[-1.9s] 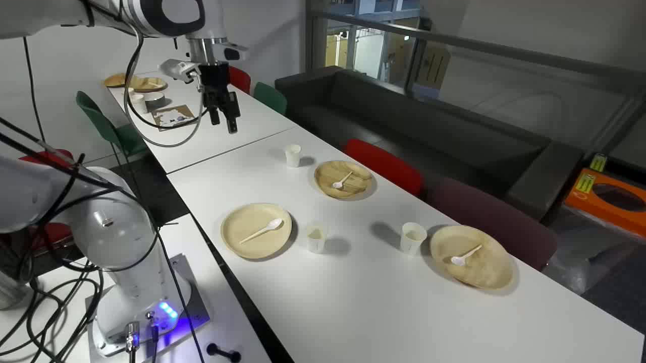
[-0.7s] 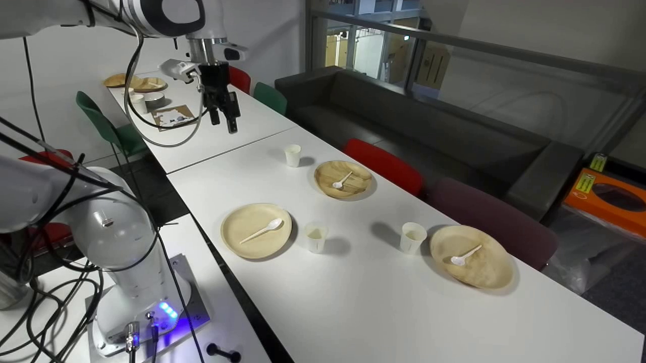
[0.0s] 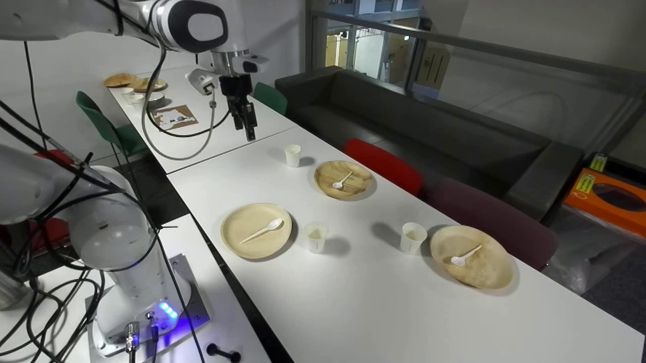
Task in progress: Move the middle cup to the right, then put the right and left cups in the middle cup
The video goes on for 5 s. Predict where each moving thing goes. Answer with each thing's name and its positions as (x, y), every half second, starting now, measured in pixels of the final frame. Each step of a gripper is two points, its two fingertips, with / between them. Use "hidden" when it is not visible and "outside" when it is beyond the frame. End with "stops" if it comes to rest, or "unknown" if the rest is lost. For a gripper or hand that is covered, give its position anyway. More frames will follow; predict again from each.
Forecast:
white paper cup: (316, 239) (316, 239) (316, 239) (316, 239) (316, 239) (316, 239) (316, 239) (316, 238) (318, 240) (327, 249) (341, 257)
gripper: (254, 141)/(242, 130) (300, 174)/(288, 162) (308, 209)/(299, 194) (308, 209)/(299, 194) (306, 216)/(298, 201) (312, 232)/(304, 217) (319, 238)/(312, 222) (318, 238)/(311, 223) (314, 237)/(311, 229) (327, 244)/(327, 243) (340, 250)/(340, 249)

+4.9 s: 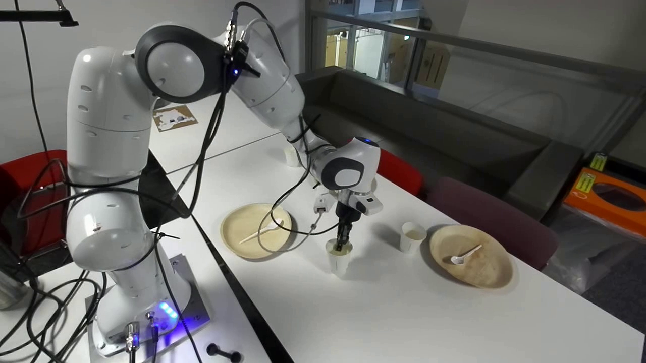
white paper cup: (339, 257) (346, 256) (354, 254) (360, 253) stops
gripper: (339, 251)/(339, 250) (347, 246)/(347, 245) (362, 247)/(362, 246) (362, 252)/(368, 242) (367, 243)/(377, 225) (379, 227)/(383, 209) (396, 225)/(388, 210) (396, 227)/(387, 213) (408, 227)/(392, 213) (415, 229)/(394, 216) (412, 235)/(392, 222)

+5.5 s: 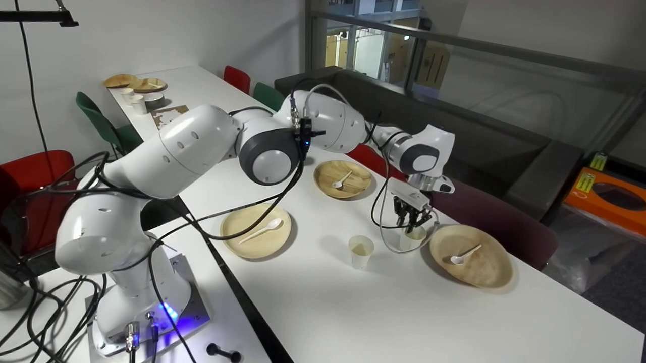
white paper cup: (412, 238) (420, 241) (415, 240) (390, 234) (365, 229) (357, 226) (361, 225) (364, 224) (369, 229) stops
gripper: (408, 234)/(399, 228) (409, 231)/(408, 231) (427, 227)/(426, 227) (411, 216)/(410, 216) (371, 211)/(370, 211) (335, 218)/(335, 217) (348, 212)/(347, 211) (360, 208)/(360, 208) (367, 216)/(367, 216) stops

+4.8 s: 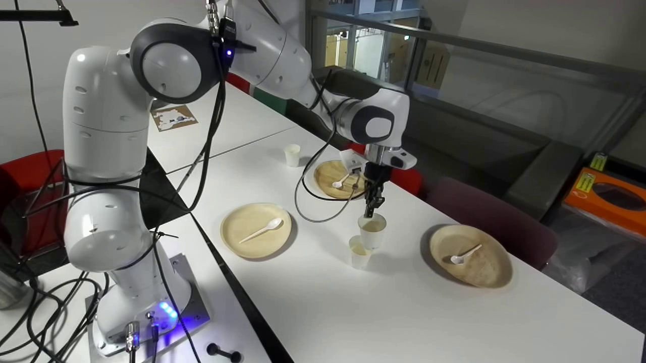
white paper cup: (371, 231) (365, 234) (362, 238) (360, 243) (358, 248) stops
gripper: (369, 218)/(369, 218) (362, 221)/(362, 220) (362, 221)/(360, 218) (367, 224)/(359, 212) (369, 212)/(357, 198) (347, 185)/(339, 172) (319, 177)/(311, 166) (315, 167)/(306, 156) (315, 170)/(307, 159) (306, 162)/(299, 151) (298, 158)/(291, 147)

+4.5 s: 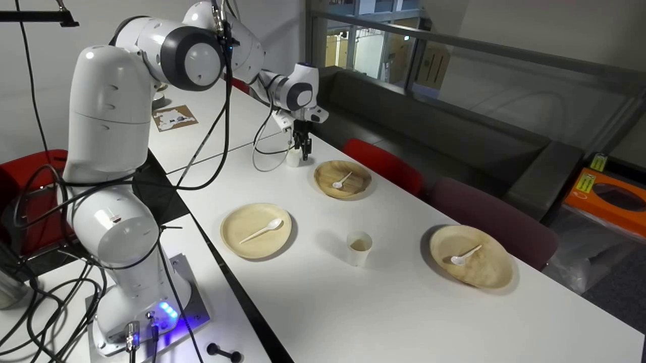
white paper cup: (293, 155) (293, 155) (293, 155) (293, 156) (295, 158) (304, 157) (315, 173) (325, 190) (336, 207) (344, 207) (350, 211)
gripper: (305, 161)/(298, 150) (298, 158)/(291, 147) (298, 161)/(291, 150) (300, 164)/(294, 156) (298, 164)/(297, 162) (307, 159)/(306, 158) (321, 171)/(321, 171) (324, 192)/(325, 191) (330, 213)/(331, 212) (336, 206)/(337, 205) (342, 217)/(343, 217)

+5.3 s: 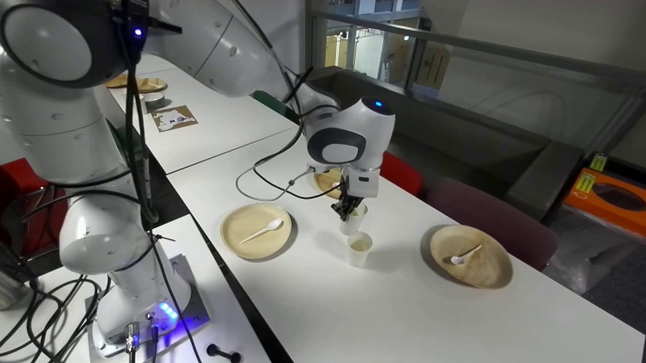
white paper cup: (352, 218) (358, 223) (365, 228) (368, 231) (358, 229) (349, 226) (344, 226) (348, 228) (352, 229) (356, 231) (361, 233)
gripper: (345, 221)/(345, 221) (352, 224)/(353, 223) (360, 232)/(360, 232) (360, 233)/(361, 233) (353, 227)/(354, 227) (334, 223)/(335, 223) (338, 228)/(338, 228) (337, 226)/(337, 225) (344, 233)/(345, 233) (352, 233)/(352, 232) (355, 232)/(355, 232)

